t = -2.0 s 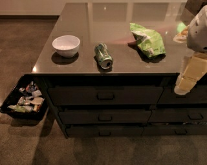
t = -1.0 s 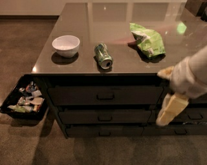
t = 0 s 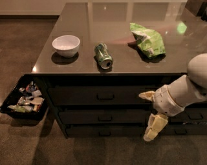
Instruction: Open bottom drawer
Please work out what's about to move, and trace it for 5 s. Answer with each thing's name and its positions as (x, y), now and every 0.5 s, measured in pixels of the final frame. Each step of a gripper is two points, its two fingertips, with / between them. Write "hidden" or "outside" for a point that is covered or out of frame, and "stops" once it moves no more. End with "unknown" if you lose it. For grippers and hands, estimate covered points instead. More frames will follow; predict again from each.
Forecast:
robot gripper with yellow fingers: (139, 95)/(146, 140) (136, 111)/(140, 153) (135, 117)/(137, 157) (135, 118)/(135, 156) (132, 125)/(132, 160) (132, 127)/(130, 161) (131, 128)/(128, 161) (131, 129)/(127, 162) (130, 130)/(125, 162) (129, 132)/(124, 163) (126, 130)/(121, 160)

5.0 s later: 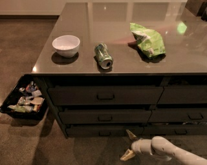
dark gray drawer: (104, 131) (104, 131) (104, 131) (104, 131) (104, 131) (104, 131) (104, 132) (104, 135) stops
robot gripper with yellow fingers: (126, 130)/(121, 160) (125, 125)/(120, 152) (124, 123)/(119, 149) (124, 123)/(119, 147) (123, 124)/(119, 146) (123, 125)/(120, 148) (122, 126)/(123, 154) (122, 131)/(125, 158) (122, 130)/(124, 157) (120, 130)/(122, 157) (117, 130)/(121, 157)

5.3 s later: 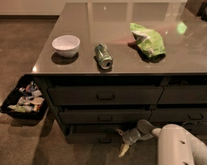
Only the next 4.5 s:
dark gray drawer: (104, 135) (104, 141) (104, 144) (104, 146) (104, 146) (104, 147) stops
robot gripper with yellow fingers: (116, 130)/(120, 157) (122, 140)/(129, 163) (123, 144)/(131, 164) (121, 147)/(130, 164) (123, 153)/(132, 164) (128, 159)/(137, 164) (129, 161)/(139, 164) (125, 157)/(135, 164) (123, 157)/(133, 164) (122, 159)/(132, 164)

